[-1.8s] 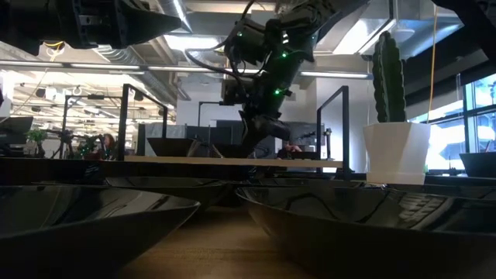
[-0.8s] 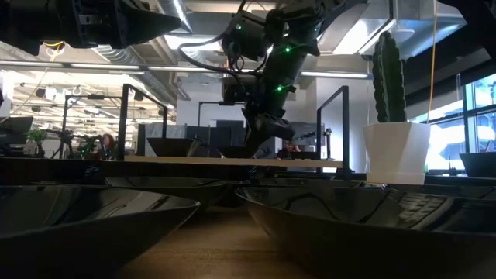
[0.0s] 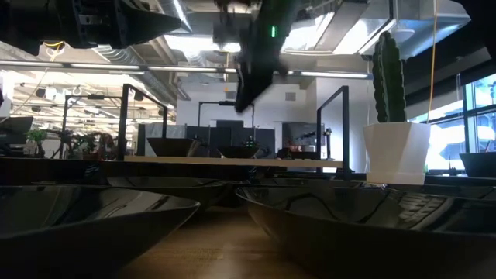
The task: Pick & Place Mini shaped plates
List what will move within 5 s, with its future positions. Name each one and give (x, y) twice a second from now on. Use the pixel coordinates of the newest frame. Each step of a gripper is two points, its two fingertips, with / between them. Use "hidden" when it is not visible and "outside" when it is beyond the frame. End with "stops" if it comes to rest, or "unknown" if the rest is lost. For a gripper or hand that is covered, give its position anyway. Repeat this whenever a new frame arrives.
robot's left gripper: (180, 24)/(180, 24) (180, 26)/(180, 26) (180, 23)/(180, 23) (185, 27)/(185, 27) outside outside (178, 0)/outside (229, 23)/(229, 23) (207, 5)/(207, 5) outside outside
robot's right gripper: (237, 108)/(235, 105) outside outside (377, 13)/(376, 14) (379, 12)/(378, 12) (380, 14)/(377, 16) (380, 16)/(377, 17) (380, 18)/(378, 19) (388, 38)/(385, 39) (396, 58)/(393, 59) (400, 55)/(396, 56)

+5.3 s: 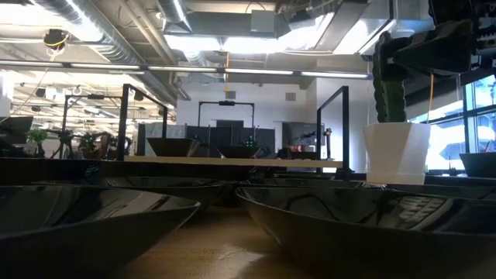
small square black dish: (45, 178) (45, 178) (45, 178) (45, 178) (45, 178) (45, 178) (45, 178) (50, 171) (83, 121) (149, 36) (186, 75)
robot's left gripper: outside outside (153, 14)/(153, 14) (18, 31)/(15, 27) (62, 117)/(38, 106) (53, 119)/(12, 102) (29, 180)/outside (25, 183)/(4, 184) (33, 92)/(33, 92) (156, 28)/(156, 28) (185, 75)/(185, 75)
robot's right gripper: (398, 52)/(394, 52) (395, 37)/(391, 38) (399, 48)/(395, 49) (397, 42)/(393, 43) (397, 40)/(393, 42) (397, 43)/(393, 44) (397, 43)/(394, 45) (397, 43)/(394, 45) (397, 44)/(394, 45) (397, 44)/(394, 46) (398, 48)/(395, 49)

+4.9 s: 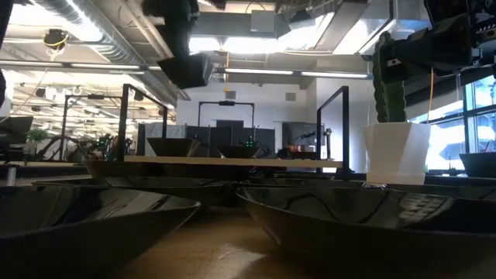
small square black dish: (186, 71) (186, 95) (184, 110) (181, 119) (178, 129) (177, 130) (177, 131) (176, 133) (174, 137) (174, 142) (174, 146)
robot's left gripper: (185, 70)/(185, 70) (182, 98)/(182, 98) (183, 107)/(183, 108) (169, 121)/(169, 121) (178, 128)/(178, 128) (177, 128)/(177, 129) (178, 126)/(177, 129) stops
robot's right gripper: (398, 47)/(394, 49) (400, 54)/(396, 55) (400, 55)/(396, 56) (400, 55)/(396, 57) (395, 58)/(392, 59) stops

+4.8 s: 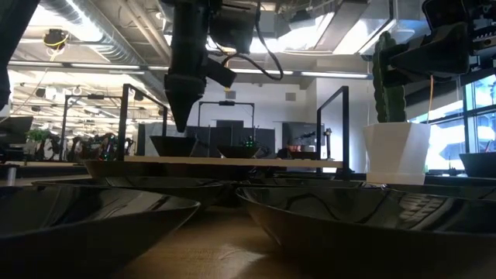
robot's left gripper: (180, 128)/(180, 131) (180, 129)/(178, 132) (162, 148)/(159, 152) (169, 140)/(166, 144) (171, 138)/(167, 143) (174, 134)/(170, 139) (178, 124)/(175, 129) (202, 116)/(202, 120) (203, 111)/(202, 114) (200, 110)/(200, 114) (199, 112)/(200, 115)
robot's right gripper: (396, 58)/(392, 59) (396, 58)/(392, 59) (393, 47)/(390, 48) (394, 50)/(390, 51) (395, 53)/(391, 54) (395, 55)/(391, 56) (396, 54)/(393, 55) stops

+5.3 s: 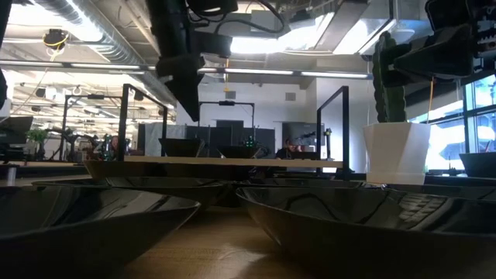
robot's left gripper: (196, 118)/(196, 120) (185, 115)/(182, 118) (184, 115)/(183, 118) (191, 113)/(190, 116) (201, 122)/(199, 125) (202, 125)/(200, 127) (184, 128)/(181, 131) (187, 140)/(184, 143) (189, 147)/(187, 149) (189, 147)/(188, 148) (181, 147)/(181, 147)
robot's right gripper: (400, 60)/(396, 61) (398, 62)/(395, 63) (389, 64)/(386, 65) (390, 68)/(387, 68) (395, 79)/(392, 80) (405, 82)/(401, 83) (403, 75)/(399, 76) stops

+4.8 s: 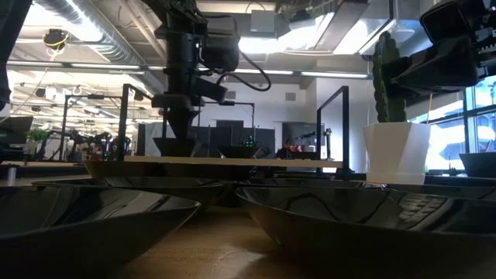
robot's left gripper: (182, 148)/(182, 148) (182, 147)/(182, 147) (183, 147)/(180, 148) (191, 134)/(184, 138) (193, 86)/(185, 83) outside (151, 37)/(151, 37) (133, 18)/(133, 18) (132, 15)/(132, 15) stops
robot's right gripper: (403, 77)/(400, 78) (404, 77)/(400, 78) (403, 77)/(400, 78) (403, 77)/(400, 78) (403, 76)/(399, 77) (381, 29)/(378, 30) (399, 73)/(396, 74) (378, 72)/(375, 73) (349, 99)/(348, 99) (321, 121)/(316, 121) (304, 119)/(299, 121)

